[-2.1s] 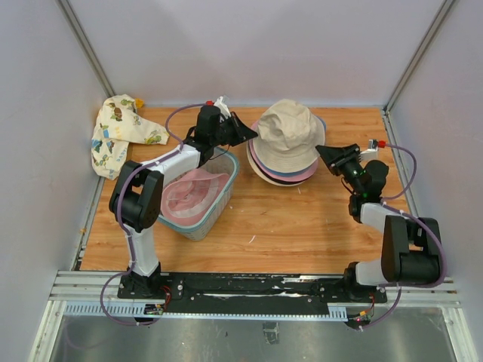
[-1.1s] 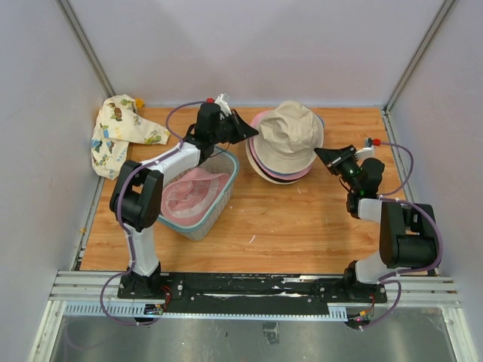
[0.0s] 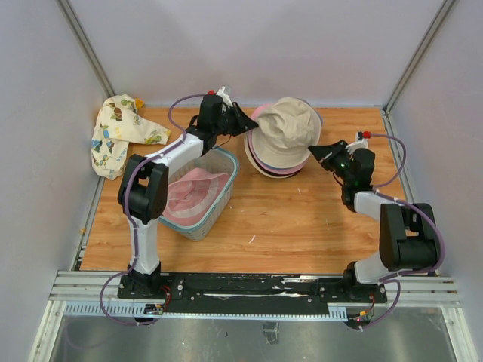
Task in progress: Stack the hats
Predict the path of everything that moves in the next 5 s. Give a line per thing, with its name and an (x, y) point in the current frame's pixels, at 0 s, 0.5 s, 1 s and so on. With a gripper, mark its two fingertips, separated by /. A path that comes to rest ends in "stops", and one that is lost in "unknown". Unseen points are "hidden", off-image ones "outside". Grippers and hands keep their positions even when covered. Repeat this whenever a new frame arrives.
robot's right gripper: (310, 149)/(310, 149) (318, 147)/(326, 152) (309, 99)/(319, 103) (292, 110)/(302, 114) (295, 111)/(304, 114) (295, 109)/(306, 113) (324, 114)/(335, 122) (327, 123)/(330, 132) (322, 117)/(323, 124) (315, 124)/(315, 127) (315, 127)/(315, 127)

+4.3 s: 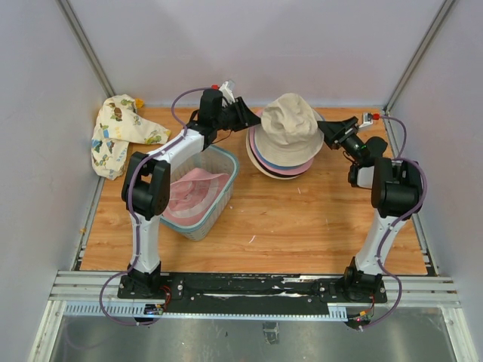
robot's left gripper: (257, 122)/(262, 121) (261, 122)/(261, 122) (265, 118)/(265, 118) (265, 119)/(265, 119) (263, 122)/(263, 122) (260, 124)/(261, 124) (252, 130)/(258, 128) (242, 133)/(251, 129) (212, 119)/(223, 114) (194, 152)/(208, 152) (188, 170)/(207, 175)
robot's right gripper: (316, 122)/(317, 129) (315, 126)/(315, 126) (317, 127)/(317, 127) (316, 128)/(316, 128) (314, 127)/(317, 130) (317, 134)/(325, 142) (323, 144)/(334, 153) (324, 153)/(336, 162) (299, 150)/(317, 152) (275, 153)/(293, 150) (271, 150)/(291, 147)

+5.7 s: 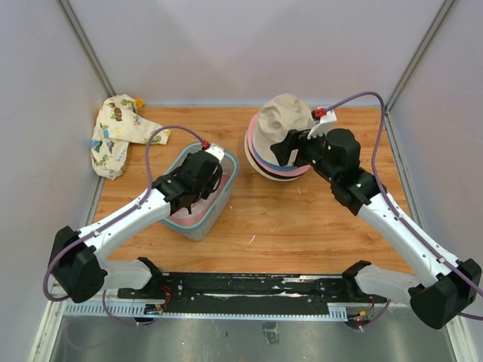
pink bucket hat: (195, 198) (196, 193) (200, 145) (208, 112) (233, 83) (265, 91) (277, 101) (283, 110) (284, 120) (286, 124) (286, 124)
robot's left gripper: (187, 175)/(203, 183) (188, 168)/(188, 168) (170, 123)/(170, 123) (187, 75)/(187, 75) (224, 54)/(224, 54) (274, 71)/(274, 71) (291, 100)/(291, 100) (300, 125)/(300, 125) (301, 138)/(301, 138) (303, 144)/(303, 144) (304, 144)/(304, 144)
robot's right gripper: (272, 146)/(293, 141) (280, 144)/(302, 140) (282, 137)/(303, 133) (297, 118)/(321, 116) (316, 110)/(339, 113) (311, 134)/(330, 137) (303, 138)/(319, 141) (302, 137)/(318, 141) (310, 144)/(326, 150) (327, 146)/(339, 156) (318, 137)/(320, 147)

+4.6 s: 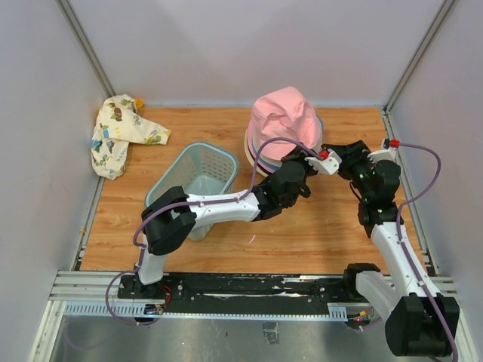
robot's left gripper: (303, 145)/(303, 145) (304, 145)/(304, 145) (303, 144)/(309, 150) (279, 140)/(297, 156) (241, 99)/(266, 105) (243, 97)/(264, 97) (249, 100)/(265, 96) (262, 110)/(270, 105) (268, 110)/(269, 110) (262, 118)/(262, 118) (262, 133)/(262, 133)
robot's right gripper: (325, 145)/(334, 155) (317, 135)/(318, 145) (314, 134)/(314, 134) (313, 135)/(313, 135) (317, 137)/(317, 138) (314, 141)/(314, 143) (318, 136)/(317, 142) (317, 134)/(317, 140) (316, 135)/(316, 138) (320, 121)/(320, 123) (320, 104)/(320, 105)

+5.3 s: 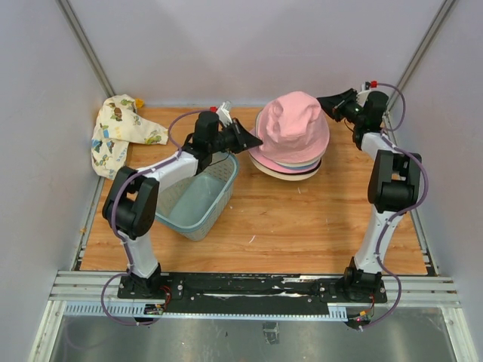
robot's left gripper: (262, 143)/(262, 143) (253, 144)/(259, 141) (245, 114)/(251, 110) (254, 116)/(259, 113) (258, 110)/(262, 107) (261, 110)/(266, 107) (268, 111)/(270, 110) (268, 113)/(268, 113) (268, 115)/(268, 115) (264, 116)/(264, 116) (257, 133)/(257, 133)
robot's right gripper: (316, 100)/(316, 102) (314, 101)/(315, 108) (334, 102)/(336, 110) (331, 121)/(333, 129) (330, 124)/(331, 131) (328, 124)/(329, 131) (325, 126)/(326, 133) (327, 130)/(328, 137) (324, 132)/(324, 132) (323, 135)/(323, 135) (322, 139)/(322, 139)

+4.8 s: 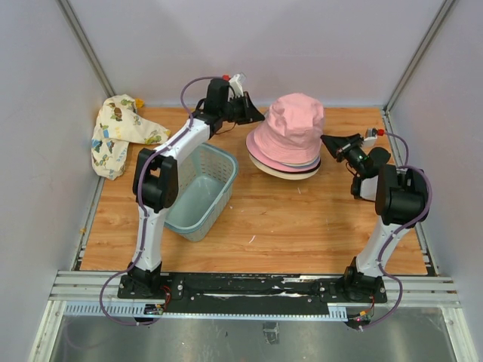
robot's left gripper: (263, 119)/(263, 119) (252, 146)/(252, 146) (241, 135)/(241, 135) (239, 118)/(241, 118) (248, 114)/(253, 111) (254, 111)/(258, 108) (257, 111)/(261, 107) (264, 111)/(265, 111) (263, 116)/(263, 116) stops
robot's right gripper: (322, 137)/(322, 137) (321, 140)/(321, 141) (319, 128)/(319, 130) (310, 104)/(312, 107) (314, 108)/(317, 116) (320, 118)/(322, 126) (321, 125)/(323, 133) (320, 132)/(322, 141) (325, 135)/(326, 143) (323, 136)/(323, 144) (318, 135)/(318, 142)

